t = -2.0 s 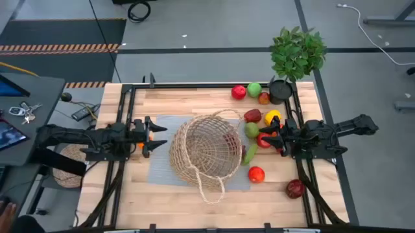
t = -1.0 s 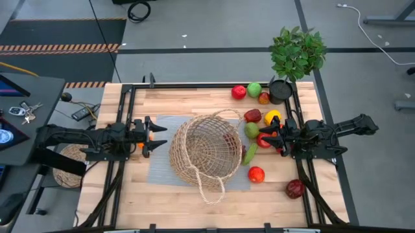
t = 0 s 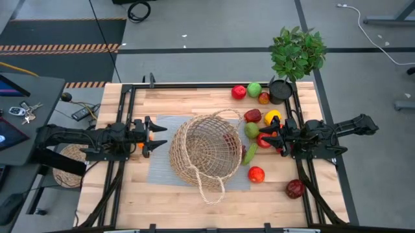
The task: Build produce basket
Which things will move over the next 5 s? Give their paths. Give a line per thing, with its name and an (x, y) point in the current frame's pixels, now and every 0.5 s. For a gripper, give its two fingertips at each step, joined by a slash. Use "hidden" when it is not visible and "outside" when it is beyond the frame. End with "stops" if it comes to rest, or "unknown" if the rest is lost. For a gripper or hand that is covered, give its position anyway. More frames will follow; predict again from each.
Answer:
robot's right gripper: (261, 137)/(259, 130) (261, 137)/(259, 130) (261, 138)/(259, 130) (260, 134)/(259, 126) (262, 124)/(264, 118) (269, 126)/(272, 120) (273, 141)/(280, 130) (274, 139)/(281, 128) (275, 150)/(280, 137) (272, 156)/(276, 142) (270, 164)/(271, 148)

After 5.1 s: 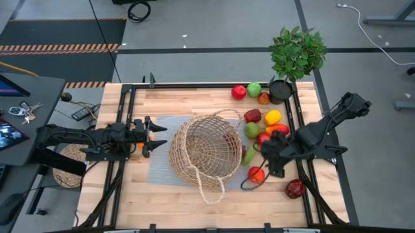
red-orange tomato: (256, 174) (256, 174) hidden hidden hidden hidden (256, 151) (252, 145) (240, 141) (226, 138) (219, 137)
robot's right gripper: (265, 168)/(266, 152) (256, 182)/(256, 166) (256, 181)/(258, 166) (257, 181)/(259, 166) (257, 179)/(259, 167) (259, 174)/(261, 160) (253, 160)/(255, 144) (247, 152)/(249, 136) (237, 149)/(240, 132) (222, 144)/(222, 132) (217, 139)/(215, 130)

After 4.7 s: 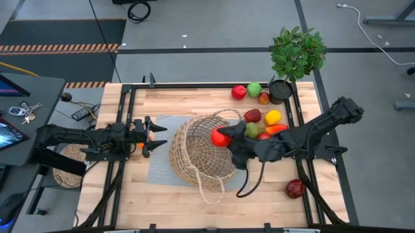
red-orange tomato: (221, 137) (218, 138) (216, 134) (215, 129) (212, 127) (211, 131) (211, 137) (211, 143) (211, 149) (215, 153) (218, 152)
robot's right gripper: (219, 140)/(217, 130) (216, 141)/(214, 131) (214, 140)/(213, 127) (211, 135)/(215, 120) (208, 136)/(214, 126) (205, 132)/(210, 125) (210, 140)/(214, 131) (210, 158)/(214, 147) (207, 159)/(211, 145) (213, 162)/(215, 147) (216, 165)/(218, 148)

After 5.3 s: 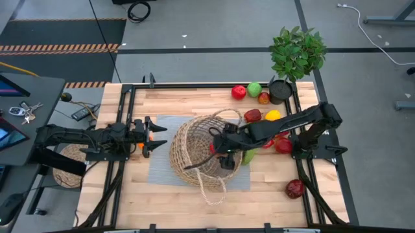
green cucumber: (250, 154) (250, 154) (250, 154) (250, 154) (250, 154) (250, 154) (250, 153) (251, 151) (252, 141) (246, 134) (235, 129)
robot's right gripper: (218, 158)/(220, 141) (236, 153)/(238, 135) (255, 154)/(258, 136) (255, 163)/(258, 147) (253, 164)/(251, 148) (253, 160)/(249, 146) (253, 158)/(251, 151) (254, 156)/(253, 149) (251, 150)/(250, 142) (244, 141)/(243, 132) (229, 134)/(230, 126)

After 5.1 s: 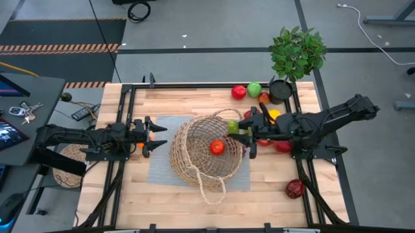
green cucumber: (233, 128) (223, 136) (222, 138) (222, 140) (221, 140) (221, 137) (223, 132) (222, 137) (219, 149) (222, 160) (228, 164)
robot's right gripper: (227, 135)/(228, 126) (219, 143)/(220, 134) (218, 143)/(219, 133) (219, 146)/(219, 137) (217, 146)/(217, 137) (217, 147)/(217, 138) (221, 133)/(222, 125) (222, 129)/(223, 123) (216, 152)/(214, 145) (222, 166)/(217, 158) (226, 169)/(220, 161)

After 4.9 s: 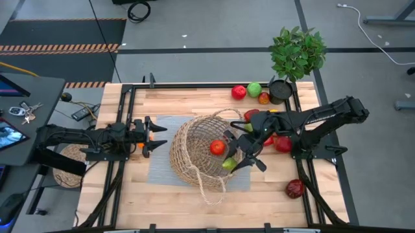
green cucumber: (230, 164) (223, 164) (217, 165) (213, 166) (215, 166) stops
robot's right gripper: (230, 173)/(223, 165) (210, 162)/(208, 154) (217, 166)/(215, 158) (219, 169)/(216, 155) (227, 158)/(224, 142) (250, 160)/(248, 145) (263, 162)/(264, 149) (268, 155)/(272, 138) (263, 145)/(268, 130) (259, 145)/(265, 130) (261, 147)/(266, 133)

